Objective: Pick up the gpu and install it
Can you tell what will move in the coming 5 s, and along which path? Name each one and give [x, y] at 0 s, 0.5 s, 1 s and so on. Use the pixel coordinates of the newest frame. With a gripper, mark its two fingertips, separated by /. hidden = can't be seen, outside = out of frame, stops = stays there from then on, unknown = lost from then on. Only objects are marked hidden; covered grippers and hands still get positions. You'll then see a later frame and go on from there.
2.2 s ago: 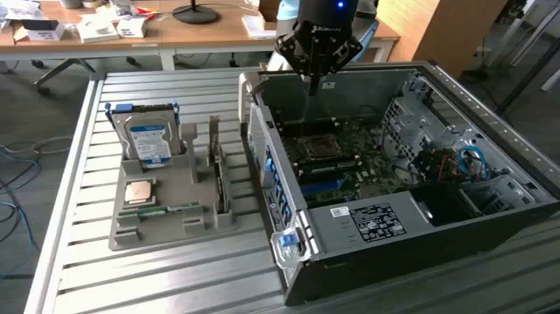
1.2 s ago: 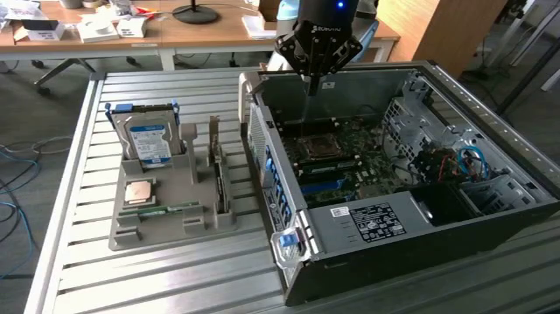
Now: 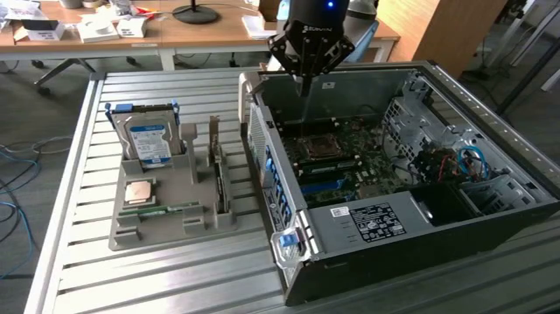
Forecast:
gripper: [301, 92]/[301, 93] [297, 93]/[297, 93] [292, 93]/[292, 93] [287, 94]/[287, 94] [283, 94]/[282, 94] [278, 95]/[278, 95] [273, 95]/[273, 95] [269, 96]/[269, 96] [264, 96]/[264, 96] [259, 97]/[258, 97] [254, 98]/[253, 98]

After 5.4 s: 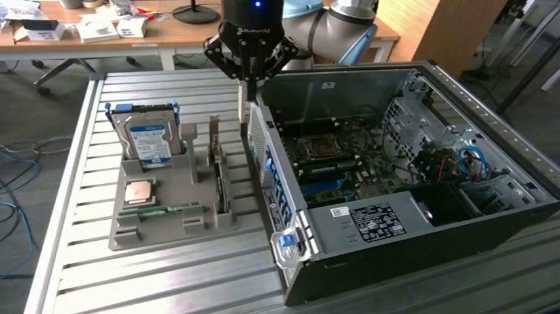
gripper: [249, 98]/[249, 98] [244, 99]/[244, 99] [239, 99]/[239, 99] [234, 100]/[233, 100] [228, 100]/[227, 100] [222, 101]/[222, 101] [217, 102]/[217, 102] [212, 102]/[212, 102] stops

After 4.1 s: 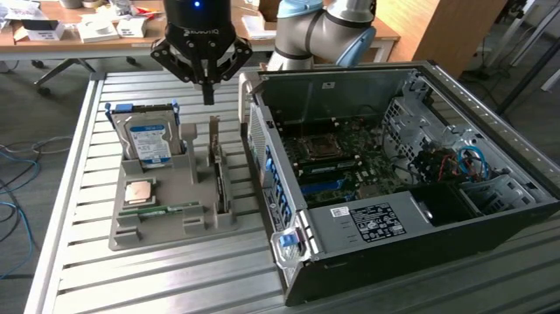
gripper: [209, 102]/[209, 102] [209, 102]/[208, 102] [209, 102]/[208, 102] [209, 104]/[209, 104] [209, 106]/[209, 106] [210, 109]/[210, 109] [211, 112]/[210, 112] [211, 112]/[210, 112] [211, 112]/[210, 112] [211, 112]/[210, 112] [215, 112]/[206, 113]

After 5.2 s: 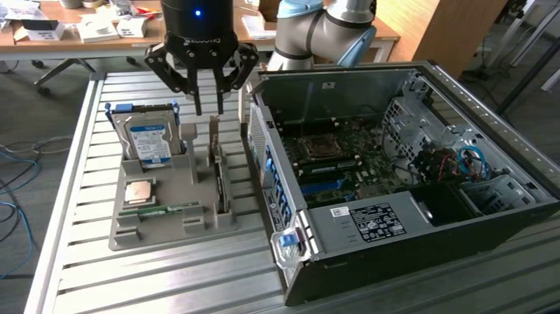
gripper: [219, 112]/[201, 113] [225, 110]/[195, 112] [225, 110]/[195, 112] [225, 110]/[195, 112] [226, 113]/[195, 115] [226, 117]/[196, 119] [226, 120]/[197, 123] [227, 120]/[198, 123] stops

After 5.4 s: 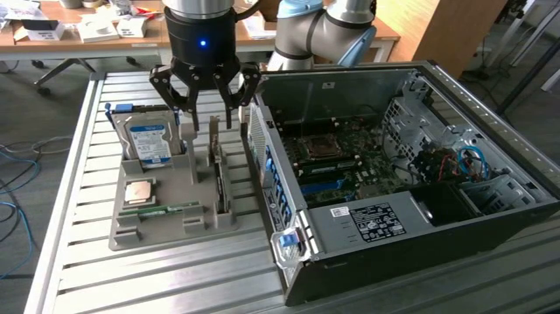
gripper: [228, 126]/[199, 128] [228, 126]/[199, 129] [228, 126]/[199, 129] [228, 127]/[199, 129] [228, 128]/[199, 130] [228, 130]/[200, 132] [228, 134]/[200, 137] [228, 138]/[201, 141] stops

